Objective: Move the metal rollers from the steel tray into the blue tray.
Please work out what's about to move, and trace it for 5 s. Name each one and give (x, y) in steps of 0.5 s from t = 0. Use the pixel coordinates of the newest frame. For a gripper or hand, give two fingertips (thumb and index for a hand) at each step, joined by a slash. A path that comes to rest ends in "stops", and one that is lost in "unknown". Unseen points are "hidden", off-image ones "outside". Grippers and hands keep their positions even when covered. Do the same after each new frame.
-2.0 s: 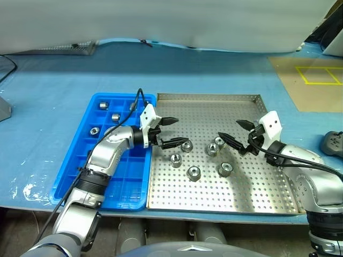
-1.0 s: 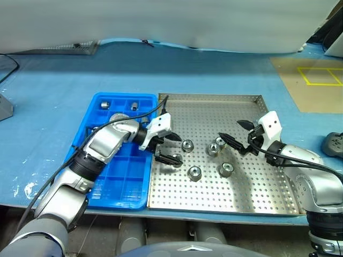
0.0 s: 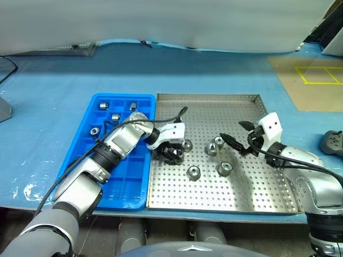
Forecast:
metal roller: (178, 154) (139, 99) (97, 124) (94, 152) (90, 159) (84, 163) (79, 167) hidden hidden hidden (91, 156)
metal roller: (186, 145) (191, 145) (198, 146) (201, 147) (197, 146) (190, 145) (186, 143) (160, 138) (134, 133) (111, 131) (113, 140)
metal roller: (193, 173) (196, 174) (202, 175) (204, 176) (200, 175) (196, 173) (192, 172) (196, 173) (200, 174) stops
metal roller: (225, 169) (227, 171) (234, 173) (237, 176) (233, 173) (227, 169) (222, 167) (227, 169) (232, 172) (236, 174) (233, 173)
metal roller: (212, 149) (215, 150) (222, 152) (226, 154) (221, 152) (214, 149) (209, 147) (214, 149) (220, 151) stops
metal roller: (219, 142) (222, 143) (229, 146) (233, 148) (229, 145) (222, 143) (216, 140) (222, 142) (227, 144) (232, 146) (229, 145)
blue compartment tray: (111, 149) (115, 148) (123, 145) (128, 143) (121, 146) (114, 149) (108, 151) (114, 148) (120, 146) (125, 144) (122, 145)
left gripper: (181, 152)/(181, 161) (140, 95)/(147, 100) (95, 121)/(103, 122) (91, 148)/(102, 149) (122, 148)/(129, 153) (160, 143)/(163, 155) (190, 139)/(189, 153) (161, 133)/(165, 144) (132, 128)/(142, 135) (108, 126)/(122, 130) (141, 109)/(155, 120)
right gripper: (238, 123)/(220, 134) (221, 115)/(206, 127) (207, 115)/(195, 129) (200, 114)/(189, 128) (222, 121)/(208, 133) (250, 127)/(231, 138) (272, 131)/(249, 141) (249, 126)/(231, 138) (227, 121)/(212, 134) (209, 117)/(197, 131) (227, 119)/(212, 132)

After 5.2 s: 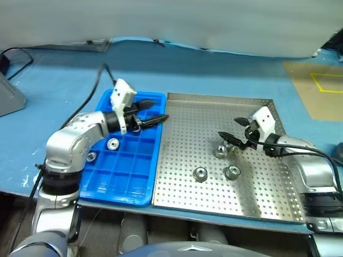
metal roller: (91, 156) hidden hidden (64, 178) hidden (100, 151) hidden hidden hidden (83, 163) (80, 166)
metal roller: (113, 144) hidden hidden hidden hidden (125, 138) hidden hidden hidden (108, 146) (105, 148)
metal roller: (200, 175) (193, 165) (186, 155) (169, 143) (137, 144) (113, 166) (109, 171) (105, 175) (102, 178) hidden (92, 188)
metal roller: (232, 172) (223, 168) (215, 164) (218, 165) (234, 173) (240, 177) (237, 175) (235, 174) (229, 171) (225, 168) (223, 167)
metal roller: (221, 152) (210, 148) (201, 145) (204, 146) (221, 152) (228, 155) (226, 154) (223, 153) (217, 150) (212, 148) (209, 148)
metal roller: (228, 145) (217, 141) (207, 138) (211, 139) (229, 146) (236, 149) (233, 148) (231, 147) (224, 144) (219, 141) (217, 140)
blue compartment tray: (121, 145) (110, 151) (100, 156) (103, 154) (122, 145) (130, 143) (127, 143) (124, 144) (117, 147) (111, 149) (108, 150)
left gripper: (155, 102)/(169, 116) (177, 121)/(184, 136) (182, 135)/(187, 148) (172, 137)/(176, 148) (139, 138)/(145, 146) (117, 156)/(128, 165) (134, 142)/(144, 152) (152, 127)/(160, 140) (181, 123)/(189, 139) (211, 131)/(212, 150) (224, 145)/(224, 167)
right gripper: (234, 119)/(218, 132) (249, 125)/(230, 136) (256, 126)/(236, 137) (242, 118)/(224, 130) (206, 106)/(194, 120) (193, 108)/(183, 123) (204, 109)/(193, 123) (216, 109)/(203, 124) (240, 110)/(223, 122) (261, 109)/(240, 121) (272, 94)/(248, 104)

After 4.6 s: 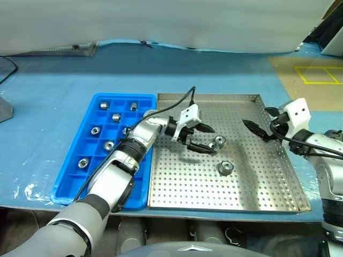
metal roller: (84, 163) (79, 167) (77, 169) (76, 169) (86, 161) hidden hidden (91, 156) (86, 160) (78, 167) (72, 173)
metal roller: (109, 146) (104, 148) (102, 149) (101, 150) (110, 145) (116, 142) (118, 141) (116, 141) hidden (100, 150) (97, 152)
metal roller: hidden (92, 188) (90, 190) (89, 190) (97, 184) (101, 179) (103, 177) (102, 178) hidden (88, 191) (87, 193)
metal roller: (226, 168) (222, 167) (221, 167) (226, 121) (172, 113) (135, 140) (127, 158) (125, 162) hidden (109, 171) (107, 172)
metal roller: (213, 148) (208, 148) hidden (206, 147) (215, 150) (220, 152) (222, 153) (252, 169) (264, 176) (253, 170) (247, 166)
metal roller: (220, 141) (216, 140) hidden (213, 140) (223, 143) (228, 145) (232, 148) (262, 164) (272, 170) (261, 163) (255, 158)
blue compartment tray: (111, 149) (107, 150) (105, 152) (104, 152) (114, 148) (118, 145) (119, 144) (118, 145) (114, 147) (106, 151) (100, 155)
left gripper: (215, 132)/(215, 152) (227, 148)/(226, 171) (226, 162)/(221, 178) (228, 117)/(228, 125) (173, 109)/(175, 115) (137, 135)/(139, 143) (125, 146)/(131, 159) (145, 129)/(151, 144) (181, 122)/(187, 135) (215, 139)/(220, 153) (220, 142)/(224, 156)
right gripper: (264, 109)/(242, 120) (274, 90)/(249, 100) (274, 96)/(250, 105) (261, 95)/(239, 105) (234, 94)/(216, 105) (214, 95)/(199, 108) (207, 96)/(193, 108) (218, 94)/(203, 106) (244, 93)/(224, 104) (270, 99)/(246, 108) (276, 112)/(252, 120)
human hand: outside outside outside outside outside (316, 185)/(310, 168) (265, 168)/(258, 155) (262, 171)/(251, 161) (296, 177)/(281, 159) outside outside

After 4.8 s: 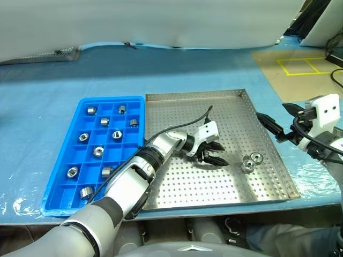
metal roller: (72, 172) (70, 175) (68, 178) (76, 171) (86, 163) (89, 160) (88, 160) (85, 161) (89, 157) (93, 153) (96, 150)
metal roller: (98, 152) (95, 153) (93, 155) hidden hidden (114, 144) (114, 144) hidden (114, 141) (118, 139) hidden
metal roller: (87, 193) hidden hidden hidden hidden (98, 182) (98, 182) hidden (100, 178) (103, 174) hidden
metal roller: (107, 172) hidden hidden hidden hidden hidden hidden hidden (122, 162) (124, 159) hidden
metal roller: (248, 166) (246, 165) (244, 165) (232, 133) (216, 97) (210, 92) (199, 88) (150, 69) (122, 80) (124, 120) (138, 147)
metal roller: (256, 159) (253, 157) (249, 155) (236, 120) (222, 84) (216, 79) (220, 77) (234, 70) (178, 112) (154, 128) (150, 144)
blue compartment tray: (100, 154) (99, 156) (97, 159) (104, 154) (113, 149) (117, 147) (115, 148) (113, 147) (117, 145) (120, 142) (124, 141)
left gripper: (225, 150)/(229, 164) (213, 130)/(218, 143) (200, 110)/(206, 123) (196, 107)/(204, 118) (203, 103)/(211, 110) (210, 93)/(217, 98) (198, 85)/(204, 89) (149, 65)/(154, 68) (124, 77)/(128, 84) (125, 115)/(130, 122) (140, 143)/(144, 151)
right gripper: (282, 104)/(256, 113) (267, 125)/(245, 131) (251, 146)/(234, 149) (236, 116)/(223, 118) (221, 80)/(211, 80) (215, 75)/(207, 74) (220, 73)/(213, 72) (237, 64)/(231, 67) (174, 108)/(167, 115) (150, 123)/(144, 133) (148, 124)/(140, 136)

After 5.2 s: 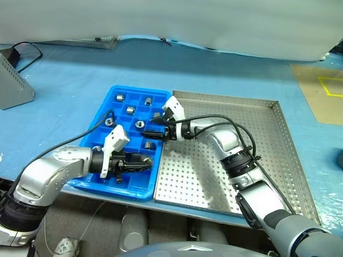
metal roller: (96, 150) hidden hidden (87, 156) (87, 156) (87, 156) (88, 155) stops
metal roller: hidden (105, 171) (101, 174) (98, 177) (98, 178) (98, 177) (99, 176) (102, 173) stops
metal roller: (146, 161) (146, 160) (143, 161) (140, 162) (138, 162) (138, 161) (138, 159) (140, 157) (139, 155) stops
metal roller: (150, 145) (149, 145) (145, 147) (141, 148) (140, 148) (140, 148) (141, 146) (142, 142) stops
blue compartment tray: (123, 141) (122, 141) (118, 143) (115, 144) (115, 144) (115, 144) (116, 143) (117, 140) stops
left gripper: (149, 157)/(151, 166) (150, 151)/(154, 171) (146, 150)/(148, 168) (143, 150)/(143, 163) (143, 147)/(143, 159) (142, 150)/(141, 168) (142, 154)/(140, 171) (146, 151)/(145, 162) (141, 146)/(142, 156) (143, 146)/(142, 162) (147, 141)/(147, 157)
right gripper: (150, 120)/(141, 133) (160, 117)/(150, 127) (164, 118)/(154, 128) (168, 119)/(157, 128) stops

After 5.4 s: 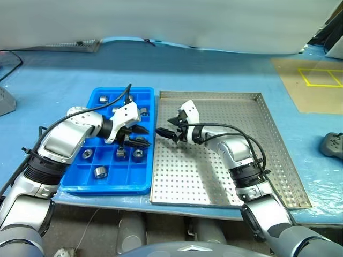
left gripper: (149, 132)/(151, 145) (143, 136)/(144, 151) (140, 142)/(141, 157) (139, 143)/(140, 159) (141, 144)/(141, 159) (142, 143)/(143, 156) (143, 142)/(142, 152) (144, 151)/(141, 161) (145, 153)/(141, 162) (148, 153)/(146, 160) (147, 154)/(146, 162)

